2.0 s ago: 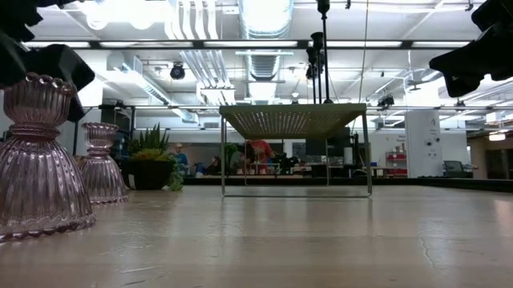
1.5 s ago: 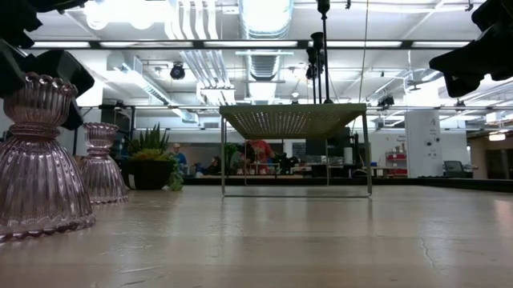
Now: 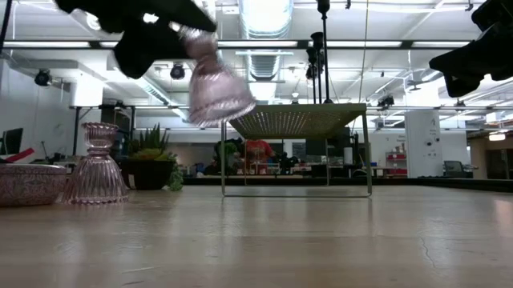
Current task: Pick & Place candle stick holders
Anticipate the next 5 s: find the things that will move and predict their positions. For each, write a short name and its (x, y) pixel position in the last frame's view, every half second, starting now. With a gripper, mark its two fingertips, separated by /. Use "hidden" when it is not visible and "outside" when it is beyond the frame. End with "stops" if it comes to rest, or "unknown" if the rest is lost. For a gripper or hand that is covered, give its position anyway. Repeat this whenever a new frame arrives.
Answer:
pink glass candle holder: (216, 79) (236, 72) (255, 64) (265, 91) (276, 99) (279, 108) (280, 110) (280, 110) (282, 110) (286, 112) (286, 112)
robot's left gripper: (209, 54)/(213, 32) (251, 26)/(260, 11) (250, 44)/(260, 35) (257, 76)/(266, 69) (270, 86)/(279, 81) (274, 97)/(284, 93) (274, 96)/(283, 93) (275, 96)/(284, 92) (280, 101)/(289, 97) (282, 101)/(292, 97) (279, 98)/(294, 91)

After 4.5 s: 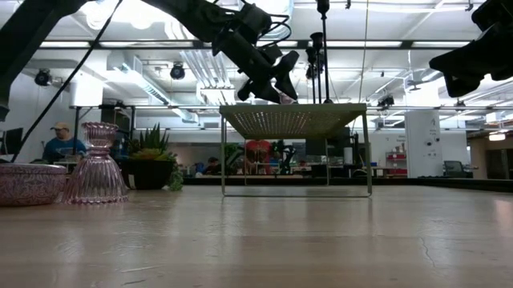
pink glass candle holder: (97, 164) (97, 164) (97, 164) (97, 164) (97, 164) (97, 164) (97, 164) (98, 164) (109, 155) (146, 100) (186, 70)
robot's left gripper: (282, 101)/(292, 97) (279, 98)/(294, 91) (268, 75)/(281, 68) (217, 56)/(218, 42) (128, 93)/(115, 75) (109, 128)/(93, 119) (110, 132)/(97, 125) (110, 130)/(102, 126) (118, 125)/(110, 120) (148, 78)/(141, 65) (192, 9)/outside

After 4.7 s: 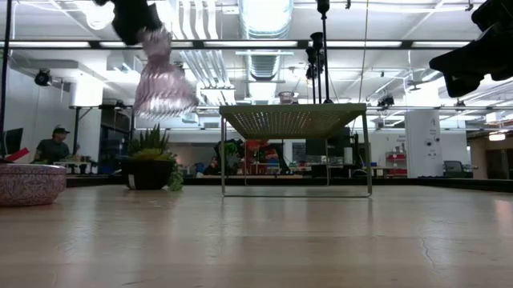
pink glass candle holder: (163, 74) (201, 67) (238, 60) (268, 69) (282, 95) (286, 105) stops
robot's left gripper: (164, 49)/(157, 32) outside (234, 17)/(238, 2) (265, 48)/(274, 41) (273, 84)/(283, 81) (276, 85)/(287, 81) (278, 84)/(289, 80) (279, 88)/(289, 85) (280, 88)/(291, 84) (280, 88)/(292, 83) (283, 79)/(298, 72)

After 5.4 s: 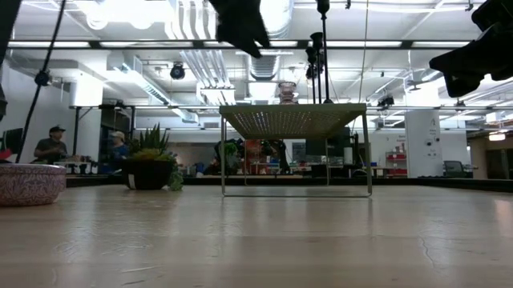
robot's left gripper: (259, 57)/(268, 49) (169, 24)/(157, 1) (1, 61)/outside outside outside outside outside outside outside outside (162, 11)/outside

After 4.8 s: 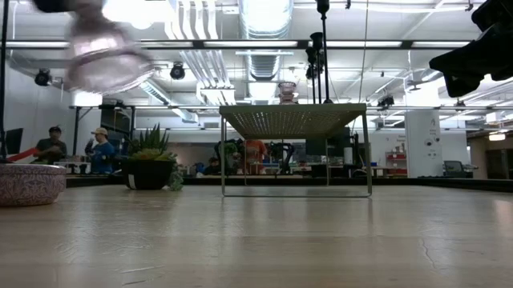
pink glass candle holder: (103, 43) (207, 47) (281, 63) (287, 86) (286, 86) (286, 84) (285, 82) (286, 84) (287, 89) stops
robot's left gripper: (92, 19)/outside (215, 27)/(224, 13) (262, 55)/(271, 47) (273, 76)/(283, 70) (275, 76)/(286, 70) (272, 78)/(283, 73) (274, 70)/(283, 64) (271, 73)/(280, 67) (282, 79)/(292, 73) (283, 79)/(294, 72) (273, 58)/(286, 46)

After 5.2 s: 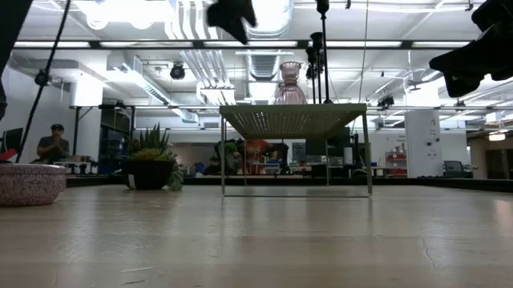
pink patterned bowl: (21, 185) (21, 185) (21, 185) (21, 185) (22, 185) (22, 185) (25, 186) (54, 168) (128, 112) (207, 68) (231, 72)
robot's left gripper: (247, 46)/(255, 31) (145, 40)/(139, 25) (46, 95)/(23, 86) (27, 140)/outside (40, 166)/(20, 170) (38, 170)/(20, 170) (40, 176)/(24, 176) (49, 172)/(35, 171) (127, 118)/(126, 103) (201, 69)/(216, 50) (229, 87)/(248, 76)

